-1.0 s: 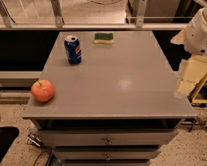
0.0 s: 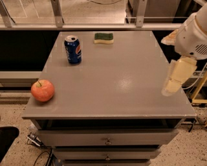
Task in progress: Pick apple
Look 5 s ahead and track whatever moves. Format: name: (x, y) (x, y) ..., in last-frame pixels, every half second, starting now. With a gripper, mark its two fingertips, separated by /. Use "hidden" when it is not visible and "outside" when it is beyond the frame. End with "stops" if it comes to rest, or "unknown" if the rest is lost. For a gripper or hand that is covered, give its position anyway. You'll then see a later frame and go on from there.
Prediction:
robot gripper: (165, 94)/(162, 41) (137, 94)/(138, 46) (121, 96)/(125, 51) (108, 99)/(115, 54) (98, 100)/(104, 56) (87, 101)/(93, 57) (75, 102)/(82, 60) (64, 105)/(73, 63) (55, 108)/(66, 68) (48, 110)/(60, 71) (43, 110)/(52, 74)

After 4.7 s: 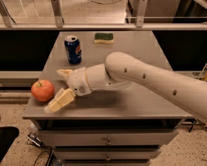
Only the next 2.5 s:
robot gripper: (47, 111)/(58, 72) (40, 109)/(50, 75) (37, 105)/(45, 78) (36, 101)/(42, 82) (35, 101)/(40, 81) (36, 100)/(40, 80)

